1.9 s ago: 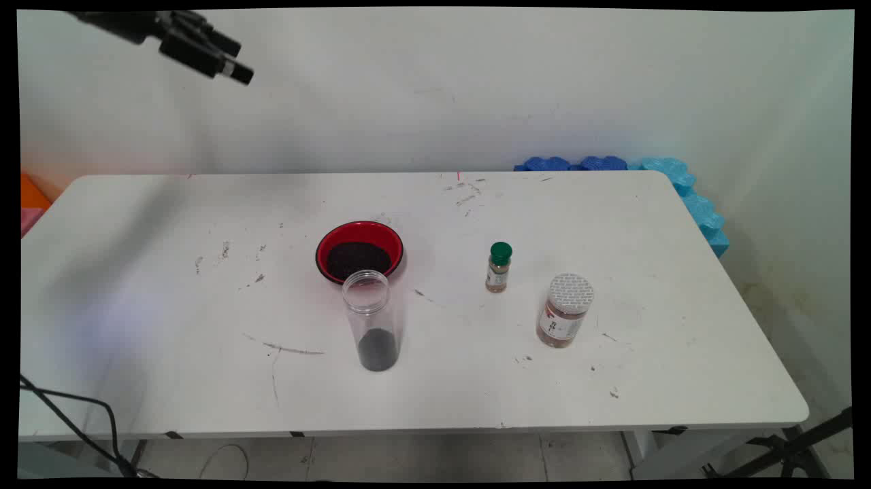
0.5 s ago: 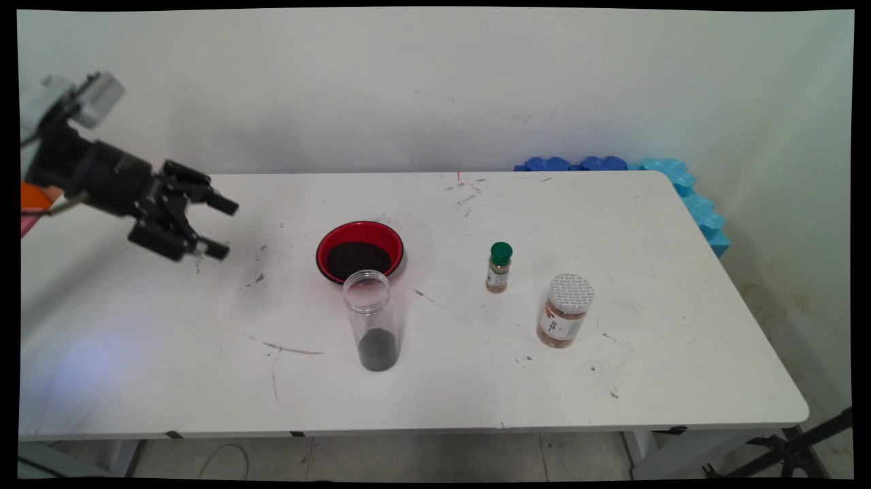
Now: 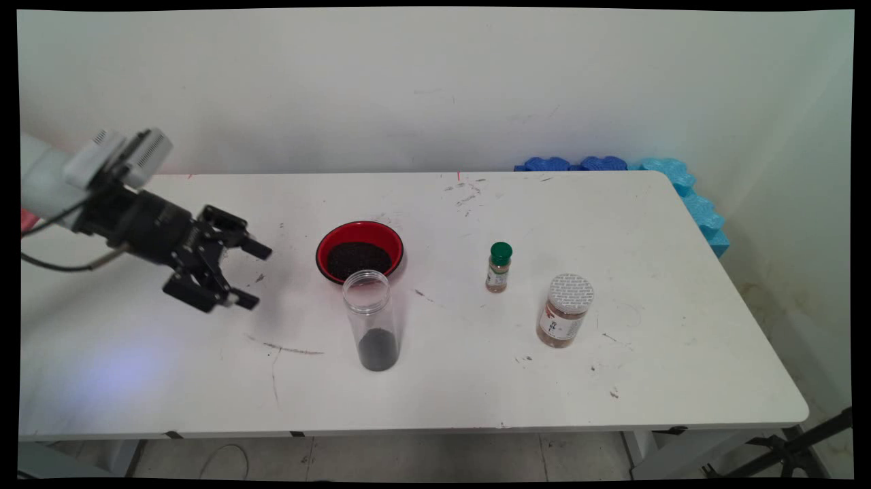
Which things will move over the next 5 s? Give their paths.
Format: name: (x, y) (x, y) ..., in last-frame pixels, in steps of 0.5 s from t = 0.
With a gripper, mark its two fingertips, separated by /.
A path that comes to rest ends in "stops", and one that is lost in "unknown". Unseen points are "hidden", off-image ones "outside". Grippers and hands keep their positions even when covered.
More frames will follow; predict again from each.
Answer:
clear plastic jar with dark granules: (372, 322) (372, 322) (372, 322) (372, 322) (375, 324) (378, 326) (378, 320) (378, 297) (374, 258) (365, 229) (358, 218)
black two-finger robot gripper: (256, 304)/(269, 254) (289, 332)/(304, 279) (321, 341)/(335, 287) (345, 346)/(358, 292) (357, 343)/(365, 297) (368, 340)/(373, 301) (372, 334)/(374, 297) (371, 310)/(371, 273) (366, 268)/(366, 235) (358, 233)/(357, 209) (352, 214)/(348, 200)

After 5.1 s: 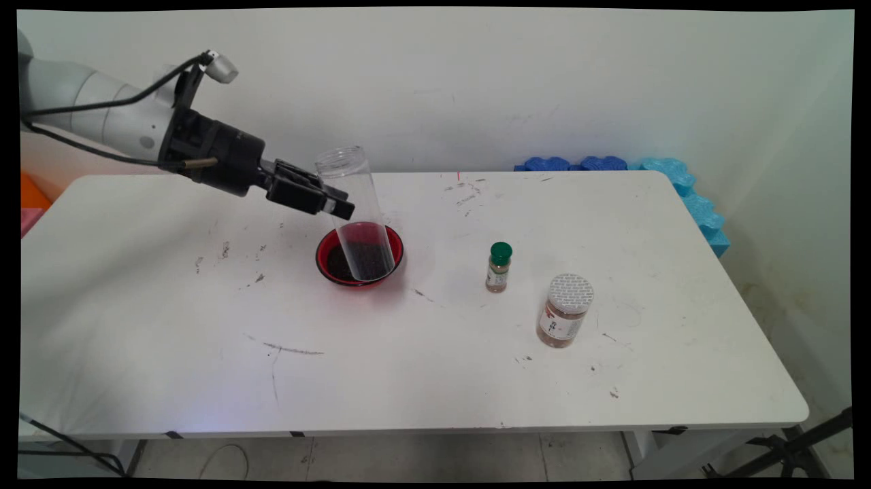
clear plastic jar with dark granules: (357, 217) (354, 213) (356, 215) (358, 220) (362, 220) (364, 219) (366, 216) (374, 205) (383, 193) (388, 188) (392, 184)
black two-finger robot gripper: (351, 212)/(347, 198) (350, 199)/(342, 201) (351, 193)/(338, 210) (355, 195)/(339, 219) (359, 189)/(340, 220) (360, 184)/(342, 223) (361, 183)/(344, 225) (365, 177)/(354, 220) (370, 169)/(365, 212) (372, 166)/(369, 209) (375, 167)/(373, 208)

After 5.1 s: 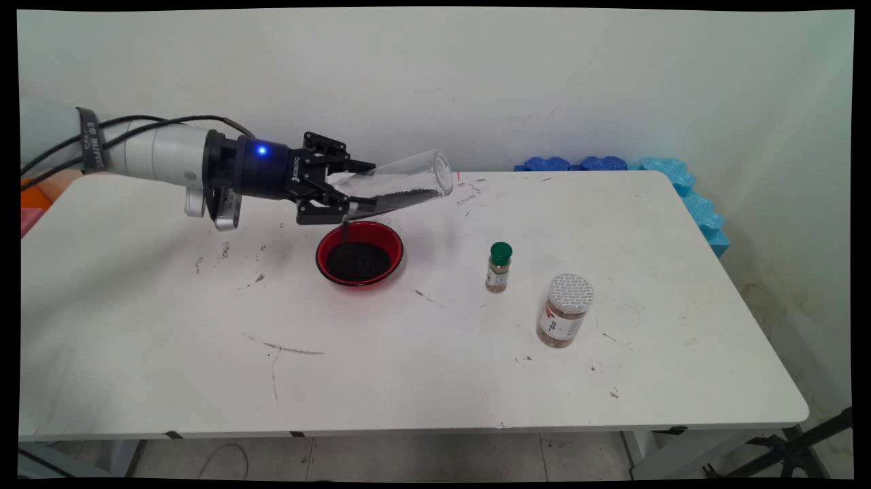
clear plastic jar with dark granules: (393, 183) (399, 180) (404, 176) (409, 170) (414, 163) (417, 158) (417, 155) (411, 159) (404, 163) (399, 162) (398, 167)
black two-finger robot gripper: (376, 167)/(374, 208) (380, 164)/(381, 203) (385, 162)/(388, 198) (389, 156)/(394, 191) (392, 149)/(398, 184) (394, 146)/(400, 180) (394, 144)/(400, 178) (391, 145)/(396, 182) (388, 147)/(392, 185) (383, 142)/(385, 184) (385, 141)/(381, 188)

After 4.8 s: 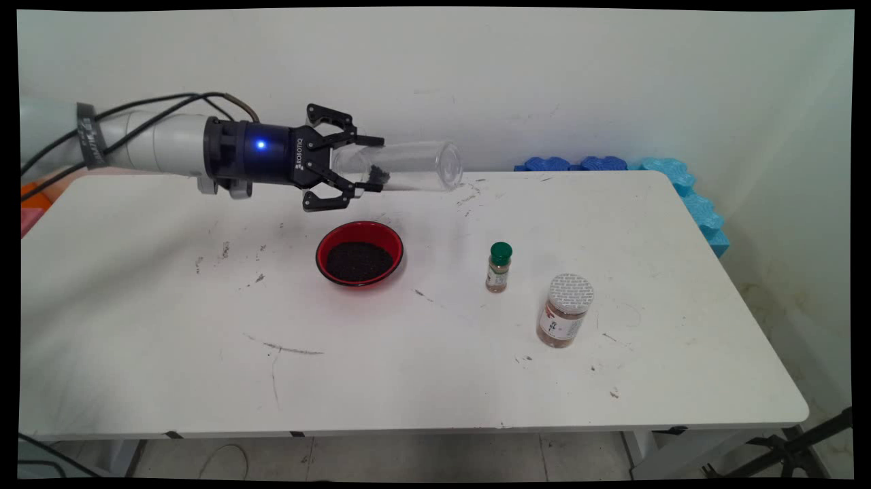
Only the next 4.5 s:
clear plastic jar with dark granules: (397, 164) (399, 172) (395, 178) (390, 185) (381, 190) (374, 199) (369, 217) (373, 249) (376, 281) (378, 302)
black two-finger robot gripper: (384, 141)/(381, 187) (388, 140)/(381, 189) (384, 149)/(376, 187) (380, 160)/(370, 185) (375, 174)/(366, 181) (368, 197)/(365, 181) (362, 224)/(362, 198) (365, 257)/(365, 227) (368, 290)/(368, 256) (370, 312)/(370, 276)

